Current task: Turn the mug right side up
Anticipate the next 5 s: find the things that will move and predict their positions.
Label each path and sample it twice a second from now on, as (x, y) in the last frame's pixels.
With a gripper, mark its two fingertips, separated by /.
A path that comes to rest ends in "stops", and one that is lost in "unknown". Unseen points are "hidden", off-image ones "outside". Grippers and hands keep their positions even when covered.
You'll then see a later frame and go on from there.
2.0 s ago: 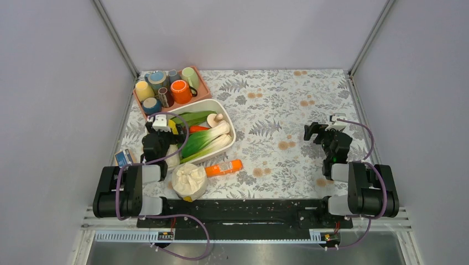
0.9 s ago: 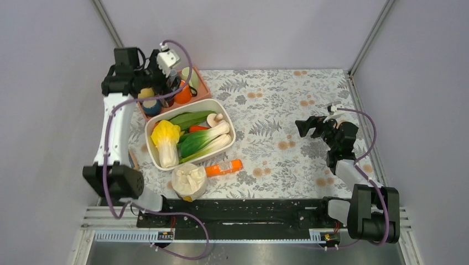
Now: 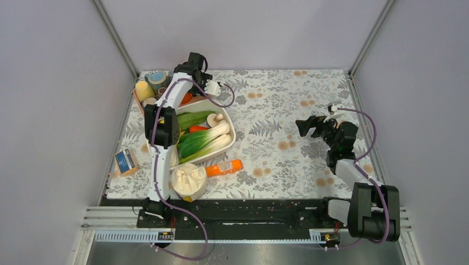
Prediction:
orange mug: (182, 91) (182, 91) (182, 91) (183, 92) (184, 93) (181, 94) (179, 92) (182, 88) (189, 91) (203, 98) (242, 87)
robot's left gripper: (196, 80)/(193, 90) (195, 87)/(194, 90) (196, 86)/(195, 87) (190, 80)/(190, 81) (179, 77)/(179, 78) (174, 80)/(175, 80) (171, 80)/(172, 81) (173, 76)/(174, 76) (183, 77)/(184, 78) (196, 87)/(197, 88) (176, 67)/(193, 79)
robot's right gripper: (297, 120)/(313, 117) (297, 120)/(314, 117) (297, 120)/(314, 117) (297, 121)/(314, 118) (293, 116)/(309, 114) (249, 100)/(262, 96) (205, 85)/(216, 84) (198, 87)/(209, 86) (190, 92)/(201, 89) (197, 101)/(199, 101) (235, 88)/(237, 87)

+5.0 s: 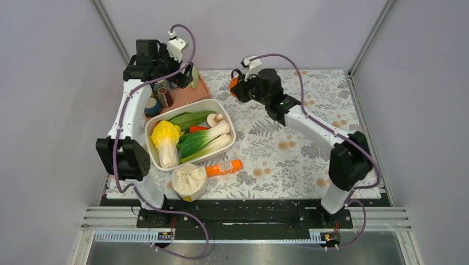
orange mug: (238, 86) (309, 95) (337, 117) (349, 147) (350, 152) stops
robot's left gripper: (177, 67)/(193, 79) (174, 84)/(190, 95) (172, 95)/(188, 106) (168, 100)/(184, 111) (153, 102)/(171, 110) (147, 87)/(165, 91) (154, 90)/(170, 93) (157, 91)/(170, 93) (159, 92)/(172, 94) (160, 94)/(172, 96) (162, 95)/(172, 97)
robot's right gripper: (232, 89)/(234, 88) (304, 95)/(306, 95) (329, 112)/(331, 113) (342, 144)/(344, 145) (334, 147)/(347, 154) (333, 128)/(352, 139) (326, 128)/(345, 137) stops

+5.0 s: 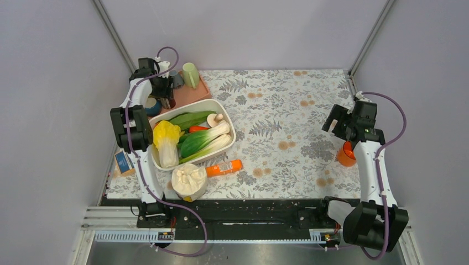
small brown mug: (168, 100) (170, 97) (170, 95) (169, 90) (185, 93) (207, 98) (217, 98) (224, 97) (252, 109) (308, 137) (316, 146)
robot's left gripper: (162, 95)/(172, 97) (162, 90)/(173, 91) (163, 90)/(174, 91) (160, 81)/(172, 82) (176, 87)/(186, 87) (200, 93)/(209, 93) (211, 94)/(218, 94) (218, 96)/(224, 95) (200, 85)/(212, 85) (166, 94)/(185, 102) (149, 105)/(168, 112)
robot's right gripper: (324, 126)/(343, 134) (293, 125)/(312, 128) (270, 121)/(288, 121) (251, 124)/(269, 121) (237, 122)/(255, 119) (224, 112)/(239, 111) (218, 108)/(228, 108) (218, 104)/(221, 103) (241, 109)/(242, 109) (300, 142)/(302, 142) (311, 149)/(313, 150)

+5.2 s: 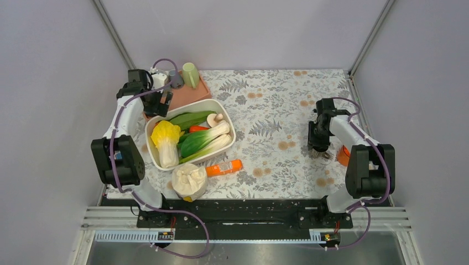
dark blue mug: (152, 106) (152, 106) (152, 106) (152, 106) (156, 104) (161, 102) (162, 102) (165, 101) (169, 100) stops
robot's left gripper: (147, 107)/(166, 113) (139, 102)/(158, 104) (134, 98)/(148, 100) (126, 104)/(139, 107) (137, 108)/(148, 112) (147, 100)/(155, 106) (149, 103)/(153, 108) (150, 100)/(155, 107) (156, 109)/(160, 115) (150, 95)/(159, 104) (156, 101)/(163, 107)
robot's right gripper: (309, 149)/(316, 150) (303, 143)/(324, 145) (302, 138)/(322, 141) (299, 139)/(320, 140) (299, 138)/(320, 140) (298, 139)/(319, 140) (298, 139)/(319, 140) (298, 142)/(319, 142) stops

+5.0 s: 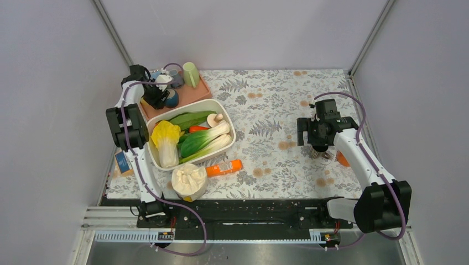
dark blue mug: (170, 98) (170, 93) (170, 85) (191, 79) (222, 80) (238, 88) (265, 108) (287, 147) (293, 154) stops
robot's left gripper: (156, 101)/(163, 107) (162, 106)/(163, 107) (160, 96)/(161, 96) (180, 88)/(182, 88) (217, 95)/(217, 96) (226, 105)/(226, 105) (193, 97)/(203, 102) (171, 102)/(185, 108) (160, 105)/(175, 111) (149, 92)/(166, 96) (182, 74)/(199, 78)
robot's right gripper: (299, 144)/(320, 144) (299, 145)/(320, 144) (294, 137)/(315, 136) (242, 113)/(257, 109) (229, 91)/(236, 91) (225, 87)/(225, 87) (260, 106)/(262, 106) (277, 153)/(279, 152) (282, 157)/(284, 157) (277, 152)/(293, 150) (283, 142)/(300, 141)

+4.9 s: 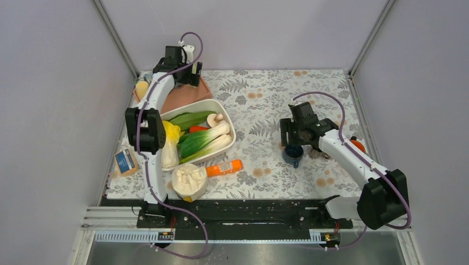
light green mug: (191, 75) (191, 75) (191, 76) (190, 76) (198, 60) (225, 70) (240, 82) (255, 95) (286, 122) (298, 181) (294, 183)
robot's left gripper: (180, 78)/(197, 82) (181, 78)/(191, 80) (187, 78)/(187, 78) (185, 81)/(186, 81) (191, 67)/(193, 67) (216, 75)/(217, 75) (232, 89)/(232, 89) (232, 103)/(240, 100) (201, 90)/(216, 98) (180, 99)/(196, 105) (176, 104)/(192, 109)
robot's right gripper: (282, 142)/(298, 141) (286, 143)/(302, 142) (287, 142)/(304, 141) (283, 140)/(300, 139) (263, 131)/(281, 129) (242, 98)/(252, 99) (237, 86)/(244, 89) (248, 89)/(249, 89) (277, 122)/(280, 121) (288, 186)/(291, 185) (283, 186)/(286, 185)

